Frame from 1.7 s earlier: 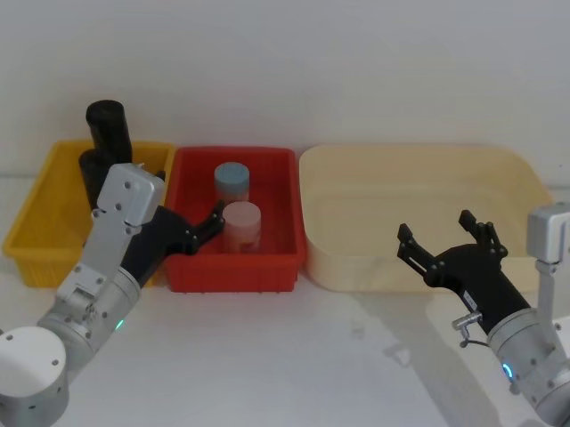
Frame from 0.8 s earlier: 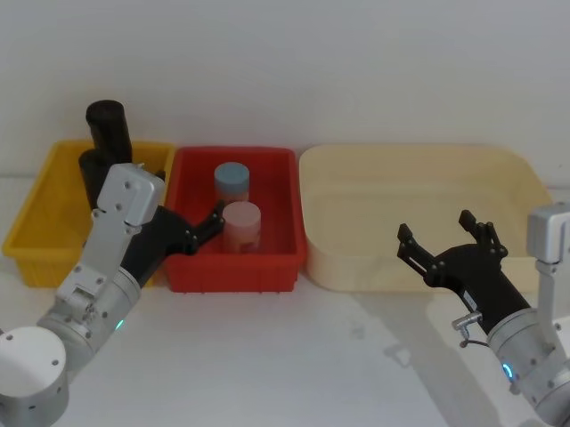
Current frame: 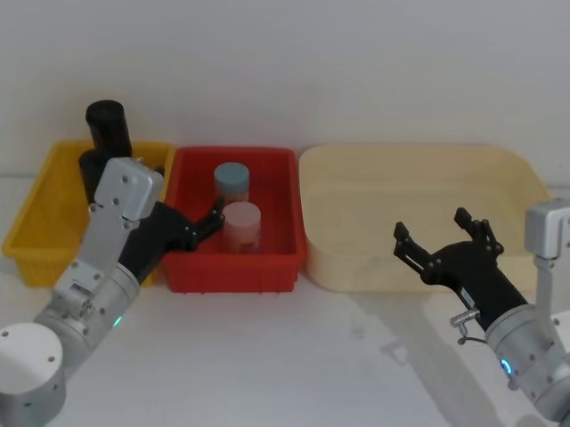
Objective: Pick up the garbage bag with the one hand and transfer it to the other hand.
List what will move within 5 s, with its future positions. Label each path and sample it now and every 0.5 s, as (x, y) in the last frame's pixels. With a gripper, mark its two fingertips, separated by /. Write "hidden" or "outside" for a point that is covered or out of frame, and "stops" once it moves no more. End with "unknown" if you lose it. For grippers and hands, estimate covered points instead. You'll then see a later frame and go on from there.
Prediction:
robot's left gripper: (166, 169)/(223, 200) (108, 151)/(171, 182) (18, 161)/(87, 190) (1, 168)/(67, 193) (34, 167)/(94, 191) (65, 166)/(120, 190) (74, 163)/(129, 186) (88, 160)/(141, 183) (93, 159)/(146, 182) stops
robot's right gripper: (398, 228)/(456, 213) (365, 192)/(422, 174) (295, 162)/(351, 140) (244, 162)/(298, 137) (224, 169)/(275, 140) (217, 182)/(265, 152) (219, 196)/(266, 167) (218, 204)/(264, 175) (213, 214)/(258, 185) (217, 225)/(260, 196) (223, 229)/(265, 201)

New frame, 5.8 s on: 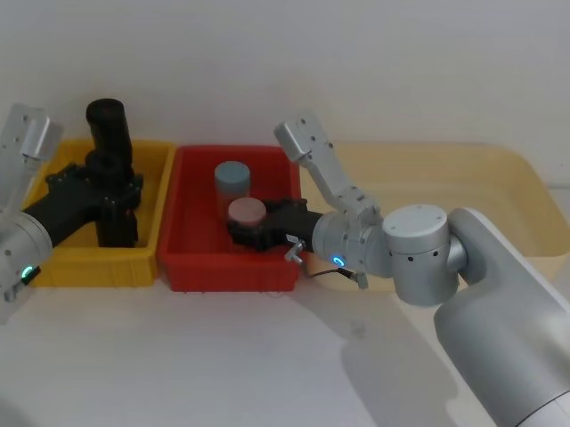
black garbage bag roll: (110, 200) (113, 199) (114, 199) (117, 197) (117, 165) (132, 115) (216, 93) (299, 72) (343, 63) (358, 63) (362, 63)
pink-lidded jar: (246, 224) (248, 223) (248, 223) (248, 222) (242, 182) (281, 124) (340, 141) (400, 158) (414, 187) (408, 194) (409, 195)
robot's left gripper: (102, 161)/(141, 178) (109, 164)/(134, 175) (111, 165)/(132, 174) (115, 162)/(133, 170) (113, 122)/(132, 132) (131, 68)/(150, 80) (213, 37)/(230, 49) (307, 22)/(324, 33) (348, 17)/(364, 28) (361, 16)/(377, 26) (365, 15)/(381, 26)
robot's right gripper: (229, 226)/(261, 205) (232, 225)/(259, 206) (232, 225)/(259, 207) (231, 223)/(259, 205) (225, 182)/(254, 163) (264, 120)/(296, 99) (344, 120)/(378, 100) (390, 143)/(424, 126) (392, 153)/(443, 128) (375, 145)/(425, 120) (349, 118)/(398, 95)

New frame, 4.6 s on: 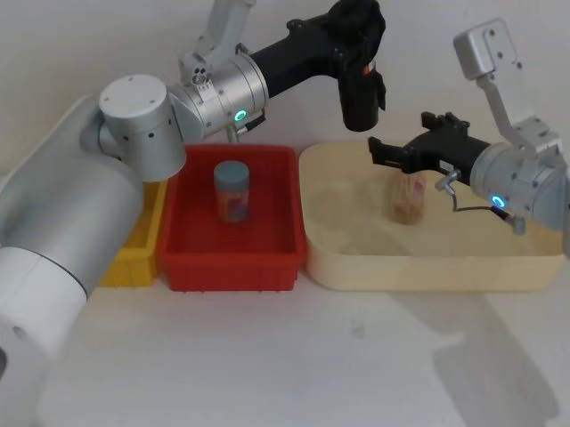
black garbage bag roll: (360, 63) (362, 63) (363, 63) (363, 63) (361, 63) (357, 63) (354, 63) (370, 62) (425, 82) (479, 137) (493, 174)
robot's left gripper: (362, 16)/(378, 26) (365, 15)/(381, 26) (366, 15)/(382, 26) (366, 15)/(382, 26) (366, 15)/(382, 26) (366, 15)/(382, 26) (366, 15)/(383, 26) (356, 8)/(395, 33) (352, 6)/(398, 36) stops
robot's right gripper: (370, 142)/(419, 117) (348, 115)/(398, 92) (342, 101)/(394, 80) (325, 92)/(377, 70) (327, 83)/(360, 69) (327, 81)/(356, 69) (326, 81)/(355, 69) (335, 79)/(365, 67) (400, 82)/(431, 73) (459, 106)/(507, 97) (475, 116)/(536, 106)

